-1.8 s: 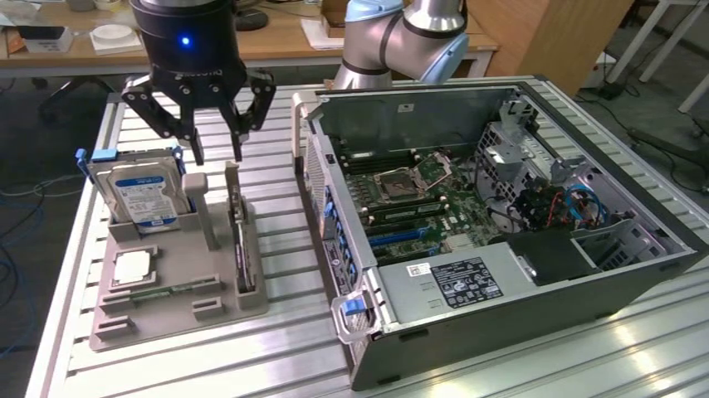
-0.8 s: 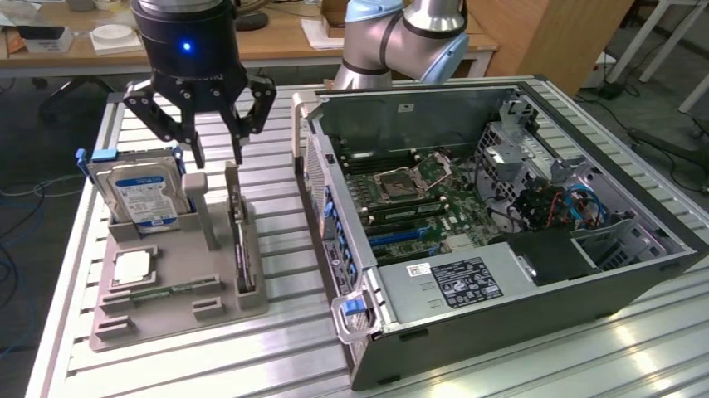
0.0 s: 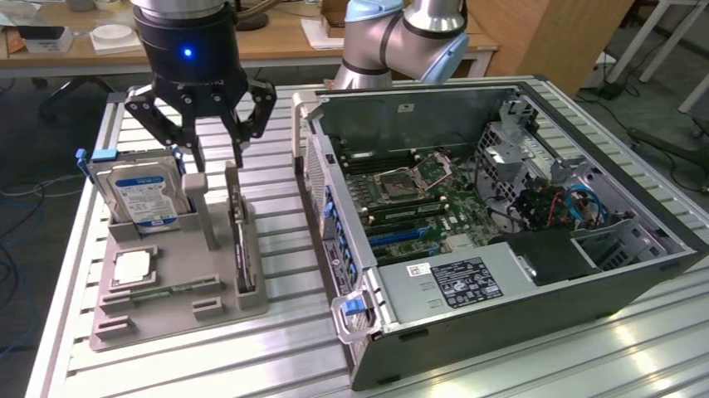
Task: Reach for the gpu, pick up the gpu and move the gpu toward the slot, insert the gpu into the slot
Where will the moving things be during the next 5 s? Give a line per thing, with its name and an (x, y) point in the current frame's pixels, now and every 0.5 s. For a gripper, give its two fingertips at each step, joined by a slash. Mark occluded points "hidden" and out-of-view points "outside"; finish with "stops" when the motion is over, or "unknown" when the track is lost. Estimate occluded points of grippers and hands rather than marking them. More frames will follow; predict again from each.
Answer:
gripper: (238, 168)/(204, 171) (238, 170)/(205, 174) (239, 172)/(205, 176) (239, 174)/(205, 178) (239, 176)/(205, 180) (239, 178)/(205, 182) (239, 180)/(206, 184) (240, 182)/(206, 186) (240, 184)/(206, 188) stops

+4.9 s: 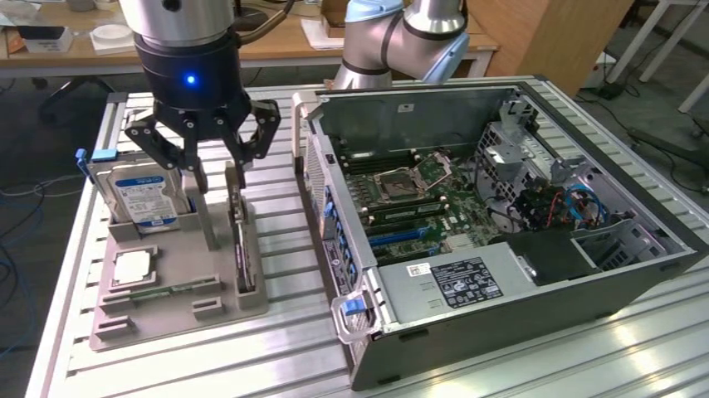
gripper: (241, 188)/(206, 192) (241, 190)/(206, 195) (241, 192)/(207, 197) (242, 195)/(207, 199) (242, 197)/(207, 202) (242, 199)/(207, 203) (242, 201)/(208, 205) (242, 202)/(208, 207) stops

